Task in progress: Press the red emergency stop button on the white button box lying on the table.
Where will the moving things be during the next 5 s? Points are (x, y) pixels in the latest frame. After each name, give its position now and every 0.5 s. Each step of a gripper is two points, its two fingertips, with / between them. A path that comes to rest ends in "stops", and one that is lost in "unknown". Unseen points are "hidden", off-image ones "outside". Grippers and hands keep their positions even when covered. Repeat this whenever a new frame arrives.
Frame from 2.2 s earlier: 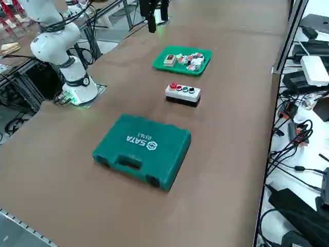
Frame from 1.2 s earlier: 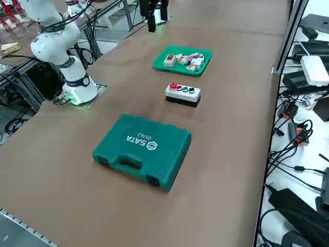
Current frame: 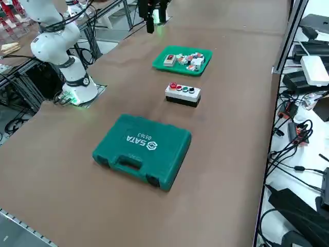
gripper: (150, 33)/(163, 22) (155, 34)/(160, 30) (159, 34)/(159, 34) (162, 40)/(162, 39) (171, 61)/(171, 61) (174, 71)/(174, 70) (172, 78)/(172, 77) (171, 80)/(171, 80) (172, 81)/(172, 81) (172, 83)/(172, 83) (173, 84)/(173, 84)

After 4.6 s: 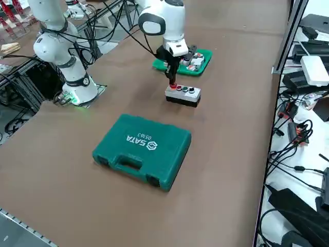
gripper: (172, 83)/(172, 83) (173, 84)/(173, 84) (173, 84)/(173, 84) (173, 84)/(173, 84) (175, 85)/(175, 85) (175, 85)/(175, 84) (172, 77)/(172, 77) (165, 55)/(168, 52) (159, 42)/(172, 33) (155, 37)/(169, 27) (147, 36)/(158, 25)

